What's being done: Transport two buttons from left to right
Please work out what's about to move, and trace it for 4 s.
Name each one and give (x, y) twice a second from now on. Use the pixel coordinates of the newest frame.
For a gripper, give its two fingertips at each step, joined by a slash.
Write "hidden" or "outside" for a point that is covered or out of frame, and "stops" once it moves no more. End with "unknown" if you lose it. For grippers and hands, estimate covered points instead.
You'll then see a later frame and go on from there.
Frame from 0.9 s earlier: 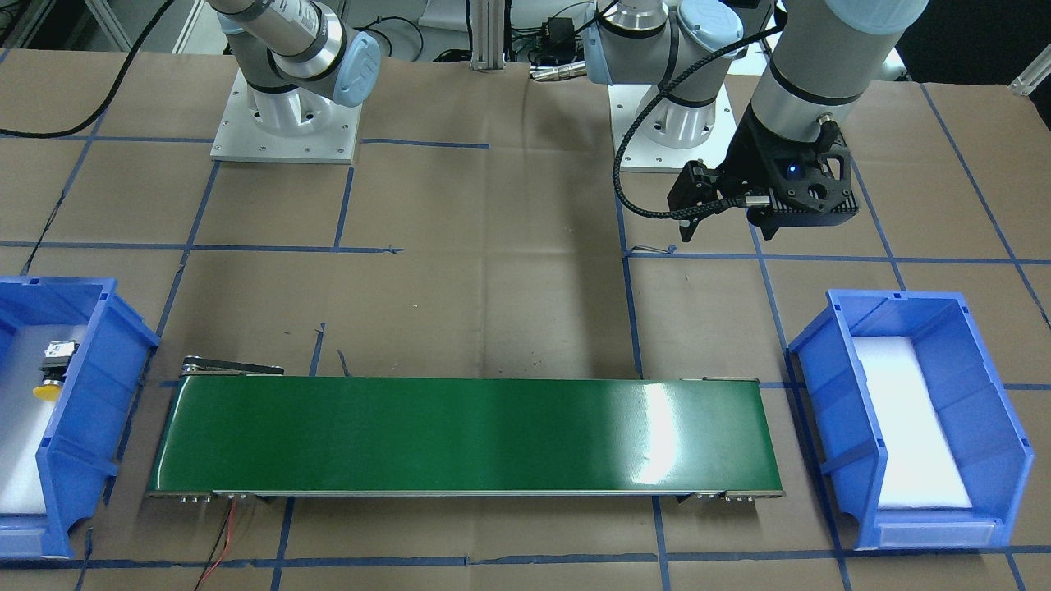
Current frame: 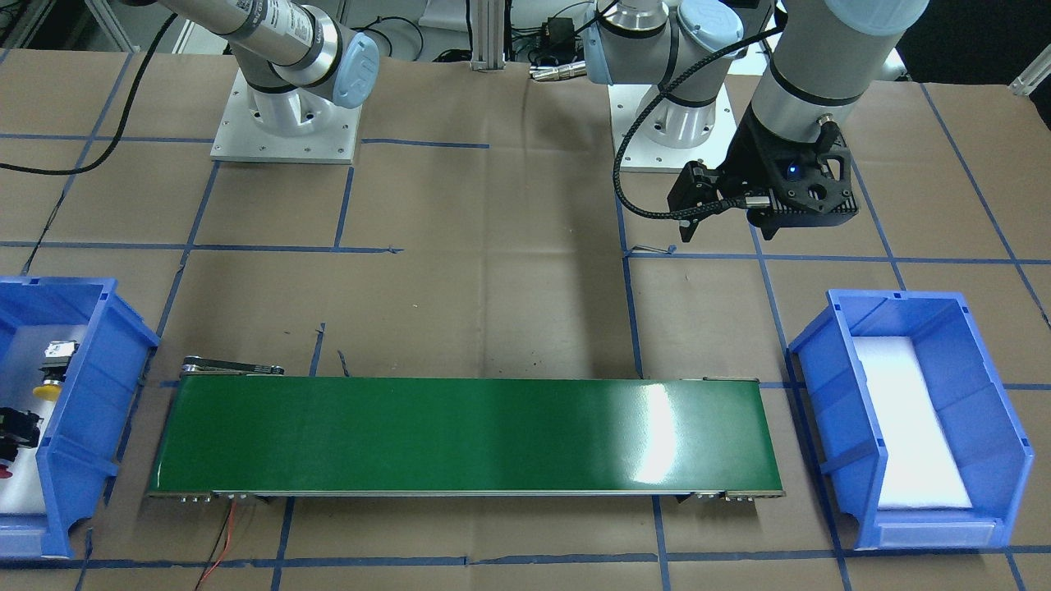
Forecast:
robot's right gripper: (36, 439)/(6, 442) (48, 444)/(20, 447) (44, 443)/outside outside (34, 356)/outside (238, 231)/(153, 225) (310, 202)/(229, 193) stops

